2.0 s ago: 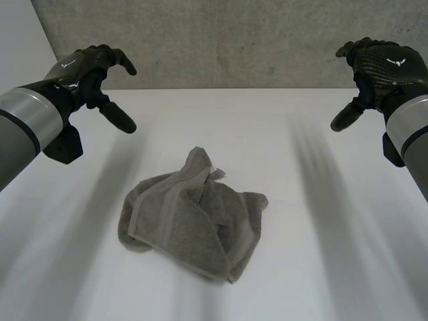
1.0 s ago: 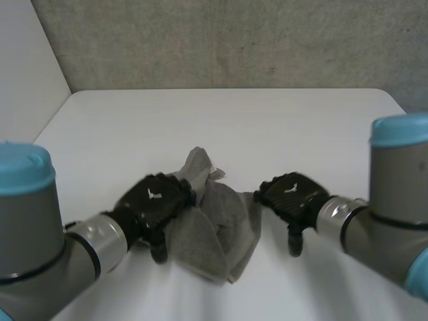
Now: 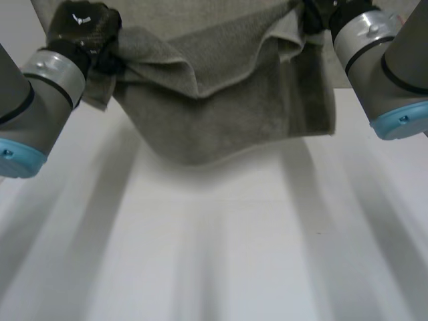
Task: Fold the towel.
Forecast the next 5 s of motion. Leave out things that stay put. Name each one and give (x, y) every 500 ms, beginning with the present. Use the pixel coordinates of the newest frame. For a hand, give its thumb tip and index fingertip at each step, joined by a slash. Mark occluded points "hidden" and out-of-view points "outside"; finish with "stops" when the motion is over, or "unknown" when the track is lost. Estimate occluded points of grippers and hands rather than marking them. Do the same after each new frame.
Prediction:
grey towel: (217, 90) (218, 187) (219, 188) (221, 189) (221, 189) (221, 187) (226, 187) (228, 183) (241, 156) (244, 155) (231, 3)
left robot hand: (119, 69)/(117, 54) (139, 206)/(152, 185) (141, 222)/(156, 187) (144, 237)/(160, 190) (147, 241)/(163, 191) (151, 237)/(166, 191) (136, 223)/(145, 189) (123, 223)/(131, 198) (107, 154)/(118, 127) (104, 98)/(114, 75) outside
right robot hand: (310, 31)/(303, 10) (312, 167)/(292, 143) (305, 207)/(283, 173) (298, 246)/(273, 203) (300, 252)/(277, 212) (308, 234)/(290, 207) (342, 211)/(328, 184) (362, 196)/(352, 178) (391, 122)/(377, 102) (350, 71)/(334, 52) outside

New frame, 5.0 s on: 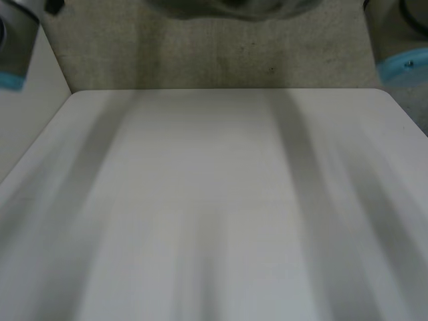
grey towel: (231, 3) (215, 114) (221, 167) (233, 173) (240, 172) (246, 171) (249, 169) (249, 167) (246, 163) (234, 162) (224, 165)
left robot hand: outside (110, 187)/(120, 153) (112, 194)/(123, 160) (121, 197)/(132, 165) (133, 194)/(145, 165) (145, 190)/(157, 165) (152, 180)/(163, 157) (153, 172)/(162, 154) (136, 160)/(144, 144) (98, 165)/(103, 154) (63, 142)/(72, 128)
right robot hand: outside (314, 195)/(294, 176) (342, 192)/(326, 173) (360, 193)/(346, 174) (358, 197)/(344, 178) (357, 202)/(342, 182) (355, 205)/(340, 187) (354, 206)/(340, 188) (358, 196)/(343, 176) (372, 175)/(356, 152) (397, 129)/(378, 106)

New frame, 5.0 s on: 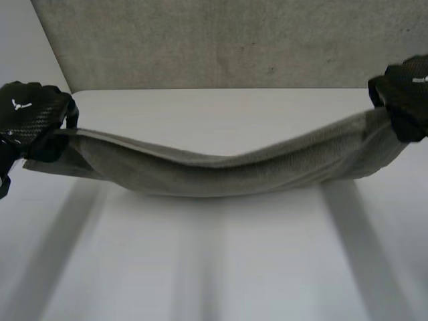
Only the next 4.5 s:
grey towel: (224, 165) (217, 67) (194, 159) (211, 165) (218, 178) (217, 180) (217, 182) (220, 184) (224, 187) (227, 189)
left robot hand: (63, 142)/(72, 128) outside (69, 144)/(76, 134) (70, 137)/(78, 126) (109, 146)/(115, 136) (106, 154)/(110, 126) (104, 162)/(105, 115) (104, 165)/(103, 115) (105, 167)/(103, 117) (106, 169)/(102, 118)
right robot hand: (397, 129)/(378, 106) outside (342, 162)/(316, 140) (377, 148)/(350, 124) (334, 152)/(320, 132) (340, 183)/(318, 147) (346, 213)/(316, 162) (311, 208)/(280, 159) (265, 194)/(236, 151) (229, 183)/(200, 144)

